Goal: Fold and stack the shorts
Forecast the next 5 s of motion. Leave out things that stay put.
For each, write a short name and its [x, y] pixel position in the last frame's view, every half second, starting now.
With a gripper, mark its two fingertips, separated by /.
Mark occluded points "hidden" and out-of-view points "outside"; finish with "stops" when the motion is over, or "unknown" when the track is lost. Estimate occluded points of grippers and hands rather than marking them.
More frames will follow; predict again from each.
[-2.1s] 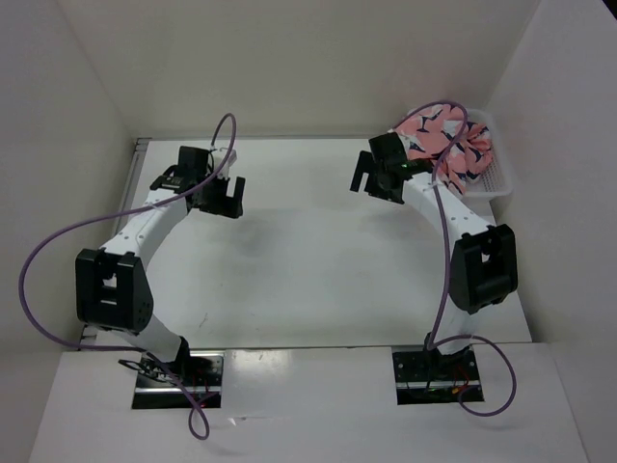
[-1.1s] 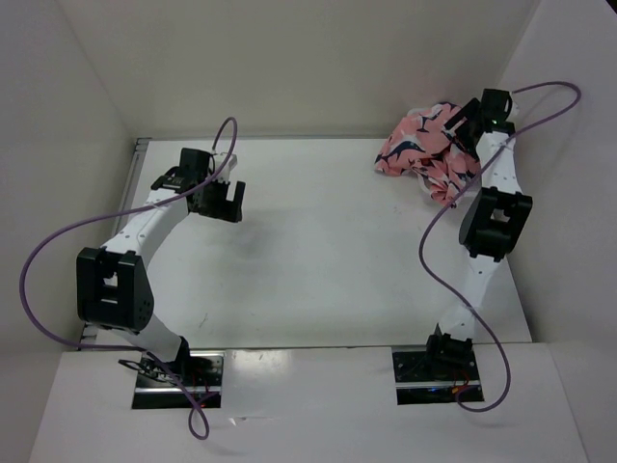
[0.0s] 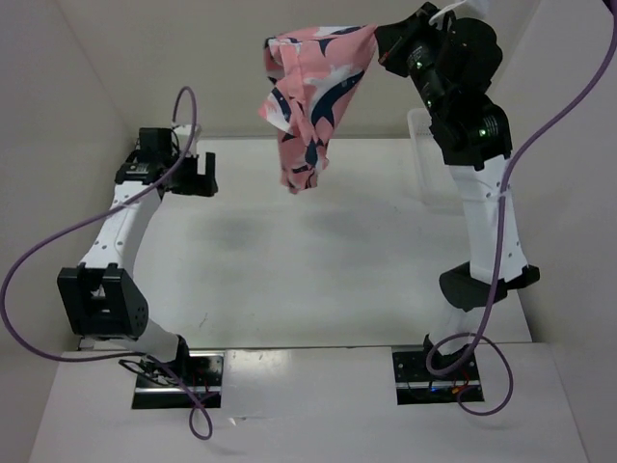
pink shark-print shorts: [313, 95] [335, 177] [330, 185] [325, 192] [325, 192] [326, 185] [328, 162] [311, 149] [303, 199] [308, 216] [307, 215]
robot's left gripper: [187, 186]/[217, 189] [163, 166]/[196, 168] [197, 179]/[225, 184] [246, 207]/[267, 215] [239, 201]/[261, 209] [231, 200]/[254, 207] [228, 198]/[251, 205] [183, 159]/[208, 163] [209, 183]/[228, 188] [234, 241]/[255, 248] [276, 257]/[292, 269]
robot's right gripper: [378, 29]/[378, 29] [296, 99]/[297, 99] [324, 150]/[351, 159] [307, 193]/[327, 199] [304, 192]/[309, 193] [313, 177]/[332, 183] [297, 161]/[297, 161] [297, 71]/[297, 71] [333, 172]/[333, 172] [348, 222]/[376, 231] [357, 240]/[384, 252]

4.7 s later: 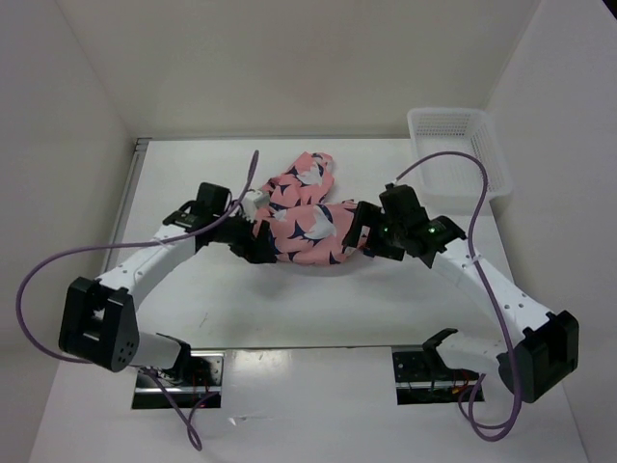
pink shark-print shorts: [308, 216] [306, 215] [303, 213] [298, 212] [295, 212] [295, 212] [295, 212] [298, 208] [307, 194] [297, 155] [305, 170]
robot's left gripper: [261, 250]/[276, 259] [276, 248]/[284, 254] [257, 213]/[277, 223] [261, 219]/[261, 219] [223, 171]/[241, 175] [272, 259]/[286, 272] [274, 249]/[291, 264] [273, 253]/[276, 256] [247, 187]/[247, 187] [208, 109]/[208, 109] [168, 104]/[168, 104]
robot's right gripper: [345, 241]/[375, 251] [366, 239]/[386, 250] [364, 243]/[380, 252] [371, 229]/[371, 229] [357, 258]/[357, 258] [357, 259]/[357, 259] [357, 254]/[358, 255] [365, 249]/[365, 249] [380, 214]/[380, 214] [444, 91]/[444, 91] [487, 76]/[487, 76]

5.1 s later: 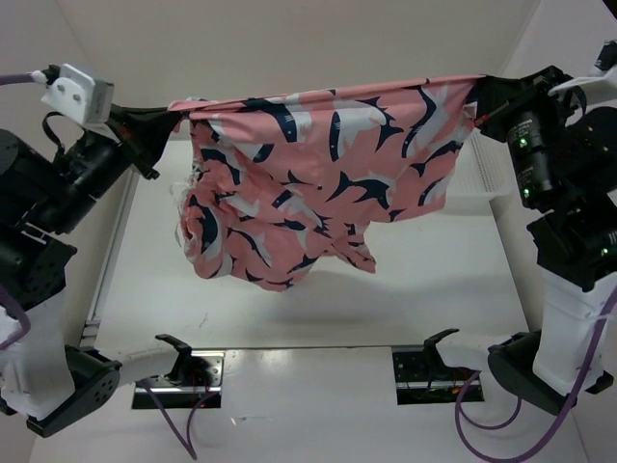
pink shark-print shorts: [308, 176] [323, 222] [291, 221] [277, 202] [273, 118] [292, 94] [302, 154] [292, 212] [286, 175] [285, 185] [284, 200]
robot's left gripper: [176, 107]/[176, 107] [229, 157]/[229, 157] [204, 173]/[204, 173] [195, 152]/[195, 152] [170, 66]/[170, 66] [121, 16]/[121, 16] [156, 51]/[156, 51] [202, 151]/[202, 151] [202, 128]/[202, 128] [202, 132]/[202, 132] [208, 142]/[208, 142]
robot's right gripper: [482, 74]/[482, 74] [398, 100]/[398, 100] [352, 136]/[352, 136] [343, 121]/[343, 121] [373, 44]/[373, 44] outside [475, 20]/[475, 20] [373, 104]/[373, 104] [364, 90]/[364, 90] [356, 121]/[356, 121] [353, 182]/[353, 182]

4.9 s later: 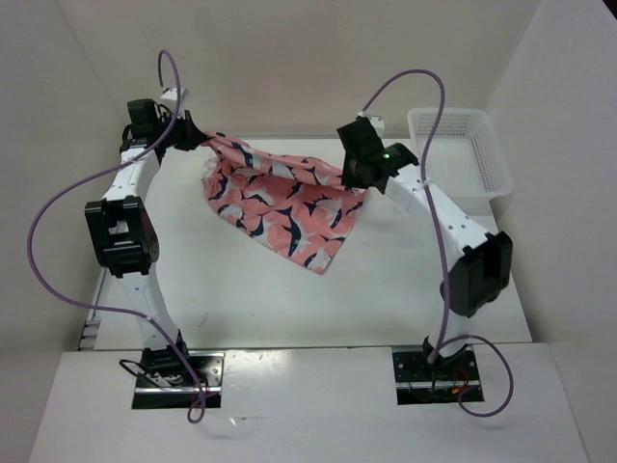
pink shark-print shorts: [284, 199] [281, 207] [280, 210] [281, 214] [281, 215] [279, 219] [276, 223] [275, 224] [275, 224] [277, 225] [242, 204]
robot's left gripper: [205, 137]/[205, 137] [203, 156]/[203, 156] [187, 175]/[203, 175] [166, 164]/[186, 163] [212, 153]/[214, 154] [221, 197]/[227, 198] [200, 211]/[215, 211] [178, 192]/[204, 191] [185, 205]/[207, 203] [199, 206]/[202, 206] [175, 171]/[175, 171]
robot's right gripper: [353, 180]/[353, 180] [335, 197]/[335, 197] [320, 244]/[321, 243] [311, 264]/[329, 254] [306, 241]/[306, 241] [324, 255]/[325, 255] [331, 235]/[343, 236] [322, 196]/[352, 198] [330, 197]/[360, 199] [331, 197]/[361, 200] [333, 204]/[362, 207]

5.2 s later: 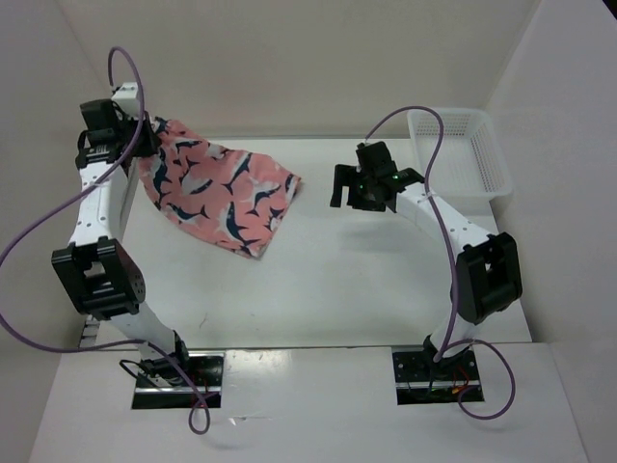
pink shark-print shorts: [218, 190] [231, 197] [235, 204] [230, 197] [223, 197] [211, 190] [205, 182] [207, 183] [209, 183] [227, 197] [232, 203]
robot's left gripper: [161, 141]/[161, 141] [212, 149]/[212, 149] [238, 177]/[238, 177] [198, 140]/[198, 140] [183, 158]/[183, 158] [161, 129]/[161, 129] [162, 125]/[162, 125] [163, 127]/[163, 127] [161, 127]/[161, 127] [168, 154]/[168, 154] [168, 162]/[168, 162]
robot's right gripper: [333, 204]/[362, 207] [334, 202]/[364, 206] [340, 206]/[369, 210] [339, 207]/[368, 211] [280, 218]/[306, 218] [261, 214]/[284, 219] [249, 213]/[264, 217] [235, 219]/[236, 220] [252, 224]/[253, 224] [281, 234]/[281, 234] [289, 236]/[289, 236]

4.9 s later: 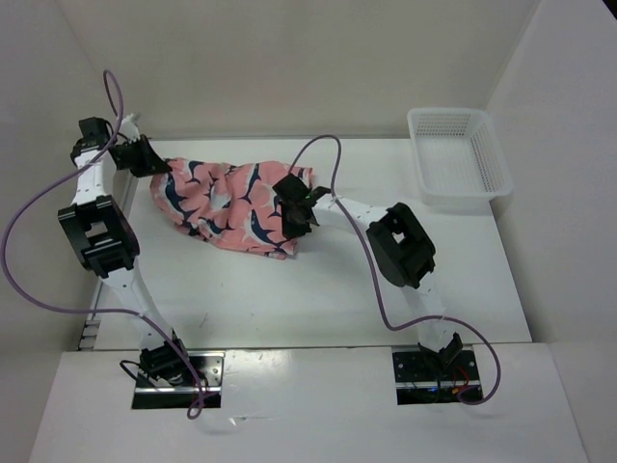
pink shark-print shorts: [234, 205] [222, 192] [232, 194] [240, 199] [246, 204] [248, 205] [248, 205] [248, 205] [263, 206] [292, 210] [292, 210]
robot's left gripper: [171, 169]/[171, 169] [166, 132]/[166, 132] [207, 141]/[207, 141] [246, 162]/[246, 162] [245, 177]/[268, 182] [218, 169]/[230, 171] [198, 196]/[222, 196] [206, 205]/[222, 205] [232, 219]/[242, 220] [243, 213]/[266, 219] [227, 172]/[253, 180]
robot's right gripper: [289, 236]/[289, 236] [293, 241]/[293, 241] [302, 228]/[302, 228] [344, 219]/[345, 220] [350, 222]/[352, 222] [360, 211]/[363, 212] [356, 200]/[386, 208] [350, 200]/[379, 208] [339, 198]/[369, 206] [341, 197]/[371, 205] [352, 172]/[383, 179]

